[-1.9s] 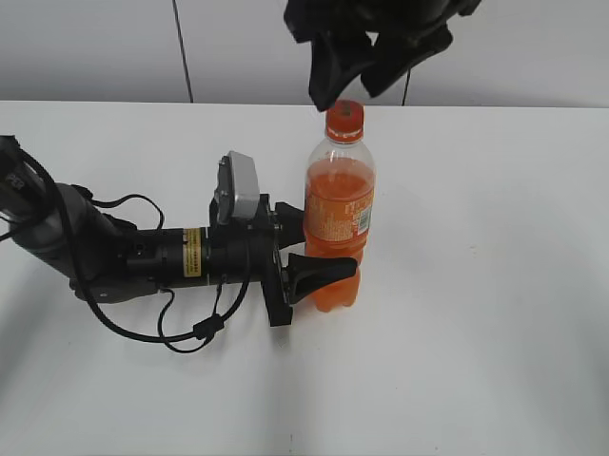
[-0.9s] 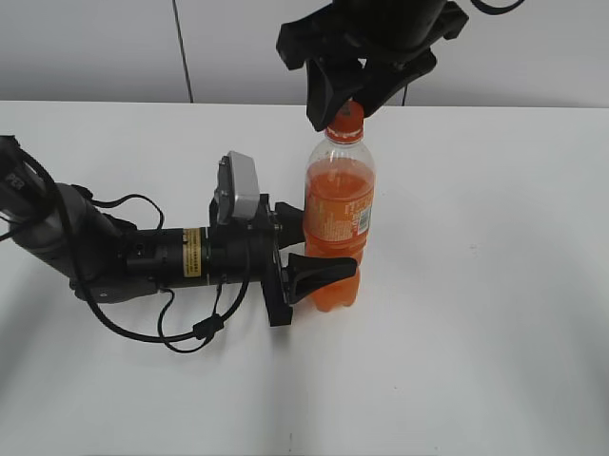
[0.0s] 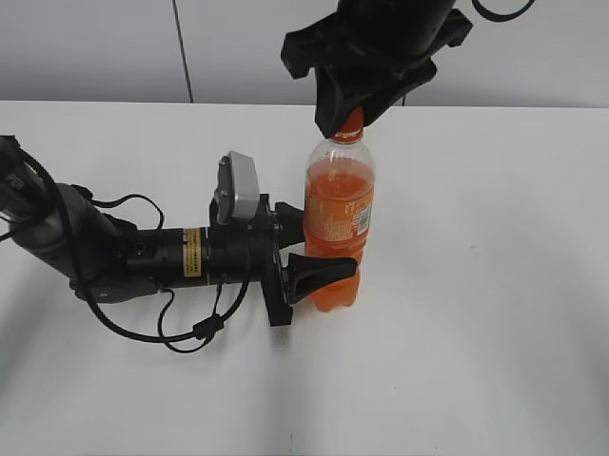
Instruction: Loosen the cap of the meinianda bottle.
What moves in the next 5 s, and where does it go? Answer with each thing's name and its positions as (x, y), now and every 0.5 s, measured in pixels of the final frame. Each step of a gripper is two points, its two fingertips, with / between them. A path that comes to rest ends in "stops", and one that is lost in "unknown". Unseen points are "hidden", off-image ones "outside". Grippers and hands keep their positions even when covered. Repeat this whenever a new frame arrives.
orange bottle cap: (344, 118) (346, 110) (348, 103) (389, 144) (429, 186) (469, 227) (460, 262) (450, 275) stops
robot's left gripper: (346, 237)/(355, 266) (346, 237)/(355, 266) (346, 237)/(355, 266) (346, 238)/(355, 267) (346, 238)/(355, 267) (346, 238)/(355, 267) (346, 238)/(355, 267) (346, 238)/(355, 267) (342, 241)/(354, 275) (342, 215)/(358, 249) (348, 153)/(366, 184)
robot's right gripper: (327, 127)/(356, 119) (340, 126)/(358, 109) (349, 119)/(347, 94) (395, 29)/(413, 9) (499, 132)/(522, 123) (456, 235)/(476, 227) (447, 270)/(466, 262) (430, 281)/(468, 269) (430, 286)/(470, 273) stops

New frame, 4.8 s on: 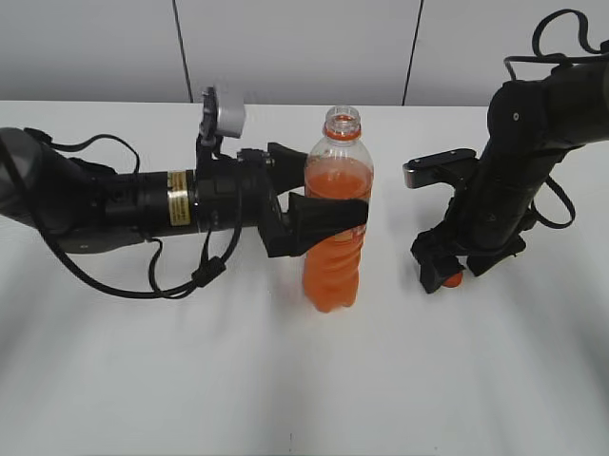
robot's left gripper: (346, 175)/(363, 207) (349, 110)/(368, 141) outside (38, 34)/(95, 34) (7, 140)/(64, 139) (8, 116)/(66, 112) outside outside stops
robot's right gripper: (430, 287)/(469, 272) (430, 264)/(470, 249) (449, 213)/(494, 199) (478, 166)/(529, 152) (562, 177)/outside (592, 187)/outside outside outside outside stops

